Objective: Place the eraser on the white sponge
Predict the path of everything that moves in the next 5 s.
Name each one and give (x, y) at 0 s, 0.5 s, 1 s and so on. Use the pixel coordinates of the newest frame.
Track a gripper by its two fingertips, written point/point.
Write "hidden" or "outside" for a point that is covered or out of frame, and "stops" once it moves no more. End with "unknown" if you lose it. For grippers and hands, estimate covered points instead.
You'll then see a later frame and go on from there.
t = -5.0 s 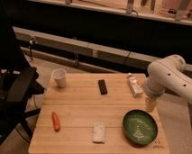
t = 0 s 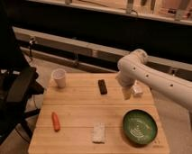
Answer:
robot's right gripper: (124, 99)/(116, 81) (123, 98)/(114, 80) (121, 97)/(112, 79) (119, 96)/(110, 79) (117, 95)/(109, 78) (115, 94)/(107, 78) (113, 94)/(105, 78) (111, 93)/(103, 78) (109, 93)/(101, 78) (107, 93)/(99, 79) (105, 94)/(97, 79)

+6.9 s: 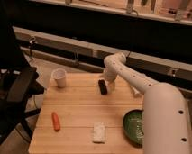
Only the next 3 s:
black eraser: (103, 87) (102, 86) (102, 85) (101, 83) (101, 82) (101, 81) (100, 80)
robot's right gripper: (111, 92)/(100, 80) (109, 94)/(97, 83) (106, 94)/(98, 86) (103, 89)/(101, 87) (103, 87)/(102, 86) (102, 85)/(101, 85) (101, 86)/(100, 85)

